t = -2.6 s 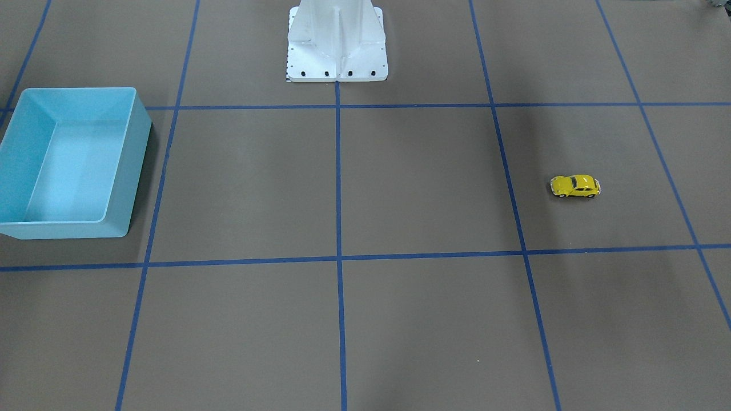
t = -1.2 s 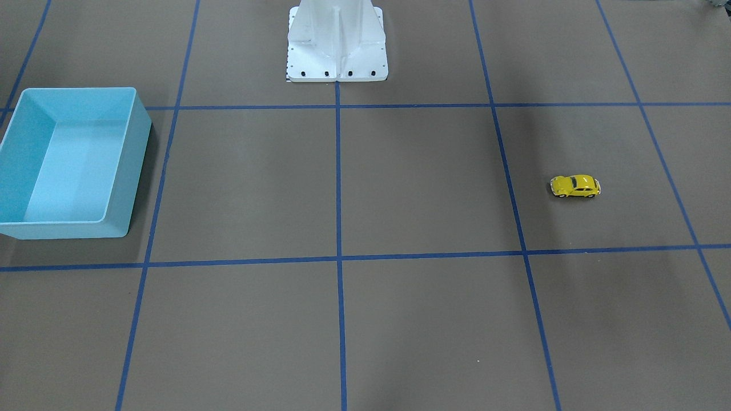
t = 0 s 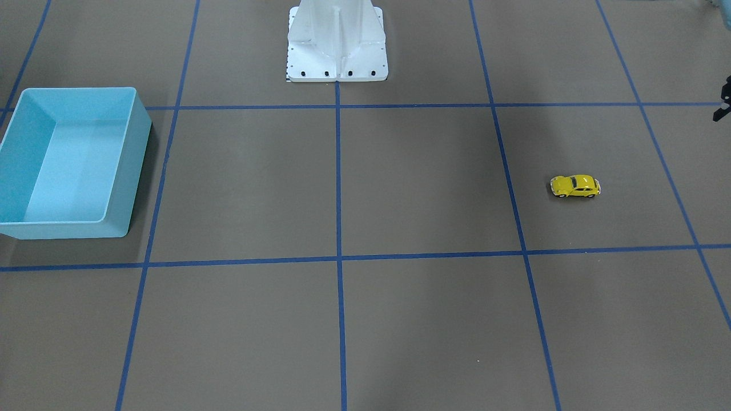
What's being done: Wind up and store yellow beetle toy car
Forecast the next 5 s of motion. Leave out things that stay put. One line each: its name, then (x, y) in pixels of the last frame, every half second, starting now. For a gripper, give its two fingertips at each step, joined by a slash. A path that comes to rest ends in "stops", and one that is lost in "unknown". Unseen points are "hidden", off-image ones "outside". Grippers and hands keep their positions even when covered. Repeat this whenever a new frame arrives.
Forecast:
robot's left gripper: outside/(710, 118) (687, 133)/(645, 103) (637, 133)/(609, 99) (614, 142)/(596, 106) (599, 156)/(585, 120) (596, 160)/(583, 124) (590, 177)/(579, 143) (587, 187)/(577, 153) (578, 202)/(570, 169) (579, 205)/(571, 172) (576, 212)/(568, 178)

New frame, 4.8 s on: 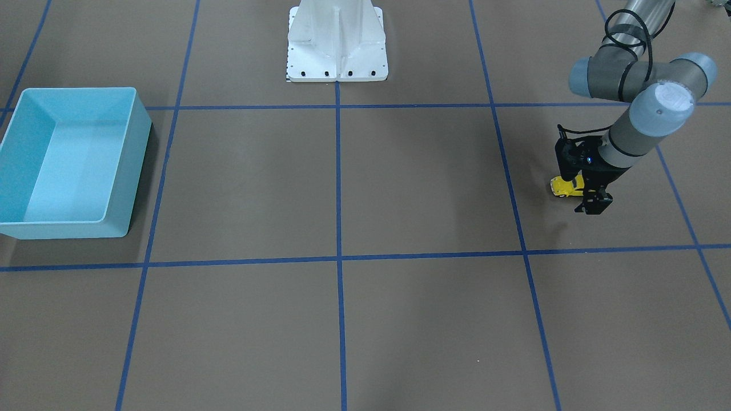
yellow beetle toy car: (574, 186) (574, 186) (574, 186) (574, 186) (574, 186) (574, 186) (574, 185) (574, 179) (568, 173) (559, 167) (553, 172)
robot's left gripper: (577, 210)/(569, 177) (573, 212)/(566, 178) (569, 207)/(563, 173) (568, 205)/(562, 171) (570, 206)/(564, 173) (568, 204)/(564, 176) (567, 202)/(564, 177) (567, 191)/(565, 173) (560, 184)/(559, 165) (548, 179)/(548, 161) (539, 186)/(538, 168)

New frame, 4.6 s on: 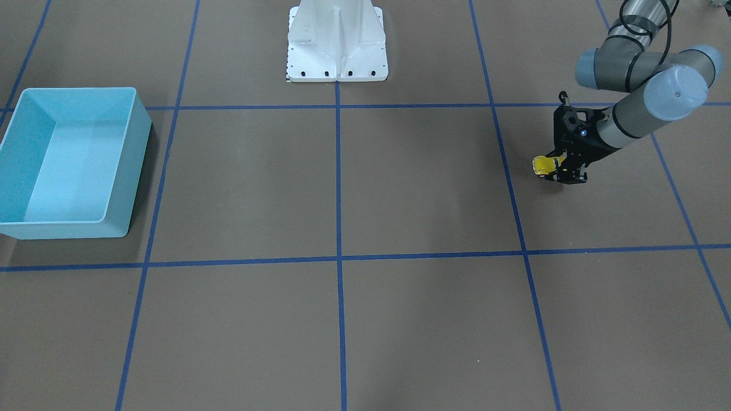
yellow beetle toy car: (557, 167) (552, 173) (547, 179) (544, 183) (544, 183) (545, 184) (547, 181) (549, 179) (552, 178) (564, 181) (573, 182)
robot's left gripper: (546, 179)/(546, 161) (538, 187)/(537, 169) (532, 194)/(531, 175) (533, 196)/(532, 177) (534, 196)/(533, 178) (534, 196)/(534, 178) (536, 192)/(536, 174) (539, 189)/(539, 172) (545, 189)/(544, 172) (555, 191)/(554, 173) (562, 193)/(561, 175)

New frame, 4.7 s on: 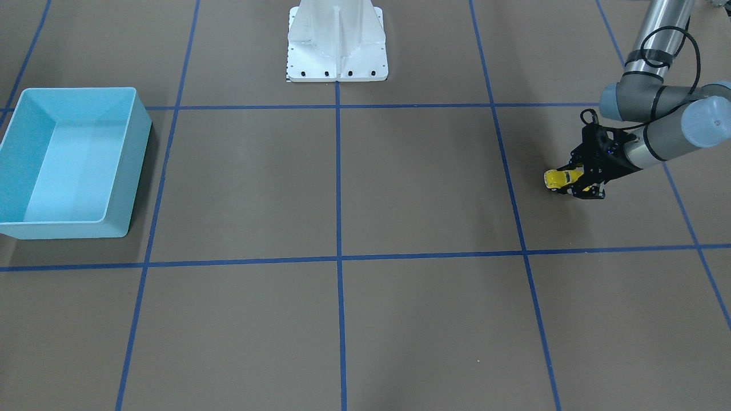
yellow beetle toy car: (569, 182) (575, 182) (582, 182) (583, 183) (573, 183) (509, 178) (436, 171) (421, 170) stops
robot's left gripper: (558, 192)/(558, 174) (563, 193)/(563, 175) (571, 193)/(570, 175) (577, 194)/(576, 176) (585, 201)/(583, 168) (589, 200)/(587, 167) (592, 200)/(589, 167) (598, 201)/(594, 167) (607, 203)/(599, 168) (635, 206)/(618, 170) (681, 209)/(653, 174)

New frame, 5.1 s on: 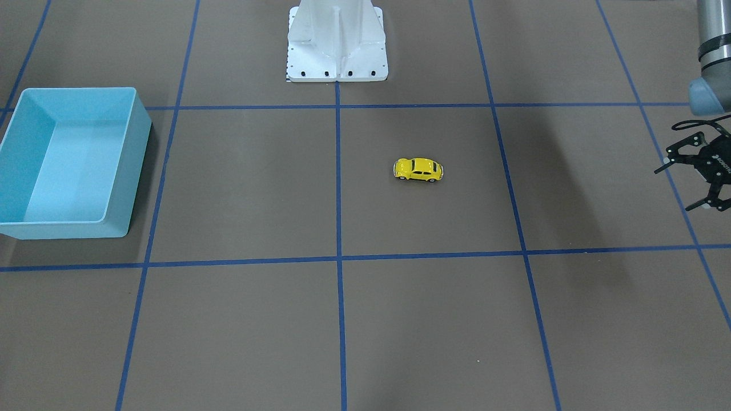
robot's left gripper: (692, 210)/(662, 176) outside/(703, 182) outside/(730, 177) outside outside outside stops
robot's right gripper: outside outside (15, 220)/outside (106, 218)/(53, 254) (195, 203)/(158, 244) (258, 175)/(234, 218) (288, 159)/(275, 200) (340, 133)/(336, 171) (379, 123)/(380, 158) (403, 132)/(407, 166) (404, 137)/(408, 171)

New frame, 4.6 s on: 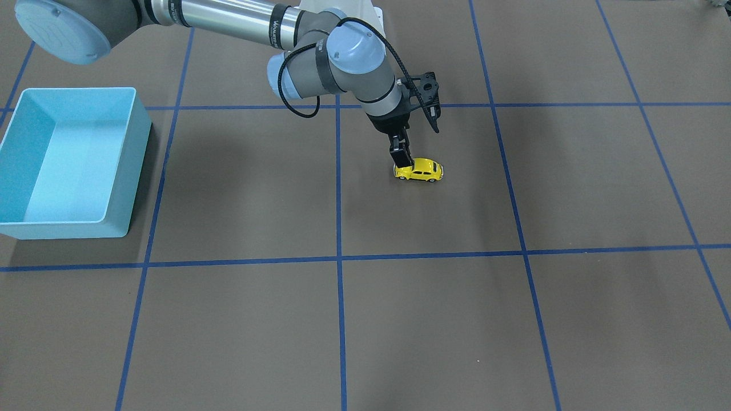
yellow beetle toy car: (418, 170) (418, 170) (418, 170) (419, 168) (420, 163) (419, 162) (403, 181) (387, 200) (274, 212) (143, 219) (107, 203)
robot's right gripper: (405, 132)/(408, 166) (404, 138)/(408, 172) (407, 143)/(410, 176) (407, 145)/(411, 178) (405, 144)/(409, 177) (411, 151)/(413, 171) (417, 157)/(418, 175) (363, 198)/(361, 220) (256, 211)/(249, 237) (138, 202)/(125, 228) (43, 175)/(26, 200)

